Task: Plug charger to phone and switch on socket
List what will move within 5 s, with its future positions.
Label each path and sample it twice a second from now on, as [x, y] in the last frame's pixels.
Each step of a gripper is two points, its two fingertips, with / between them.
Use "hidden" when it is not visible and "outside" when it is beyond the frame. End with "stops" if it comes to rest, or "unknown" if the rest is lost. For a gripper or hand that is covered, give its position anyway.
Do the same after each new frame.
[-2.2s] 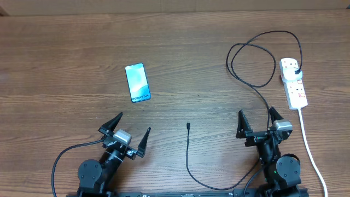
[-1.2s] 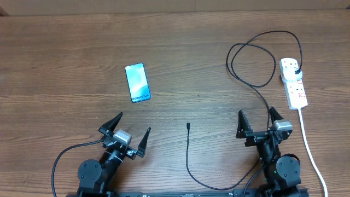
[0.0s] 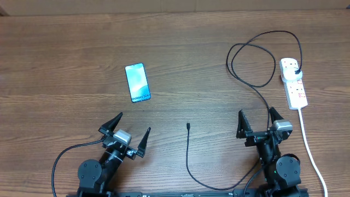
robot's left gripper: [122, 114]/[149, 128] [122, 114]/[149, 128] [121, 114]/[148, 128] [120, 113]/[147, 127] [114, 109]/[143, 121] [115, 114]/[143, 125] [136, 86]/[159, 97] [161, 81]/[172, 90] [155, 78]/[155, 78] [143, 62]/[143, 62] [141, 78]/[146, 77]

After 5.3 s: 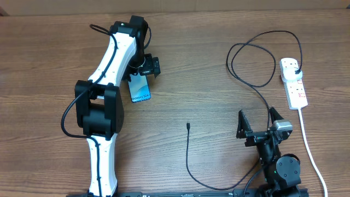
blue-screen Galaxy smartphone: [138, 83] [138, 83] [138, 83] [139, 87] [146, 101] [152, 113] [155, 115] stops
robot's left gripper: [132, 80]/[156, 76] [130, 82]/[153, 78] [130, 89]/[152, 86] [132, 93]/[151, 90] [137, 109]/[157, 108] [145, 122]/[164, 123] [143, 118]/[168, 120] [144, 107]/[168, 105] [144, 115]/[169, 114] stops

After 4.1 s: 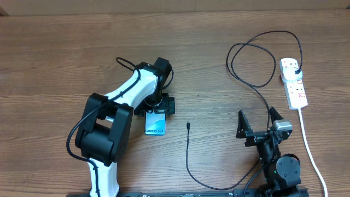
robot's left gripper: [144, 116]/[169, 115] [144, 115]/[169, 114] [145, 114]/[169, 112] [145, 110]/[169, 108] [146, 109]/[170, 107] [146, 108]/[170, 106] [146, 109]/[170, 107] [147, 113]/[169, 113] stops
robot's right gripper: [242, 112]/[270, 109] [242, 112]/[270, 109] [242, 112]/[270, 109] [242, 112]/[270, 109] [242, 112]/[270, 109] [242, 112]/[270, 109] [242, 112]/[270, 109] [240, 113]/[268, 109] [229, 120]/[254, 111] [242, 119]/[271, 110] [229, 106]/[256, 99]

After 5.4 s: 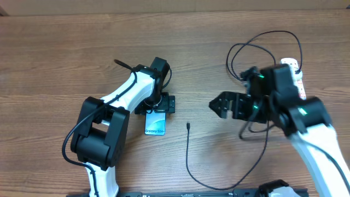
blue-screen Galaxy smartphone: [155, 116] [156, 116] [156, 116] [156, 116] [159, 118] [174, 127] [177, 127] [178, 126] [178, 126] [175, 120] [172, 107]
robot's left gripper: [146, 114]/[171, 113] [148, 113]/[167, 113] [147, 112]/[168, 111] [147, 112]/[167, 111] [150, 113]/[169, 112] [169, 127]/[183, 121] [171, 127]/[185, 121] [171, 126]/[188, 120] [171, 126]/[188, 119] [174, 122]/[185, 113] [182, 104]/[183, 96]
robot's right gripper: [211, 106]/[236, 109] [195, 115]/[214, 122] [188, 119]/[204, 124] [167, 131]/[186, 134] [167, 129]/[186, 132] [168, 125]/[182, 129] [173, 129]/[181, 131] [178, 131]/[181, 132] [180, 131]/[180, 132] [174, 122]/[174, 122] [174, 113]/[174, 113]

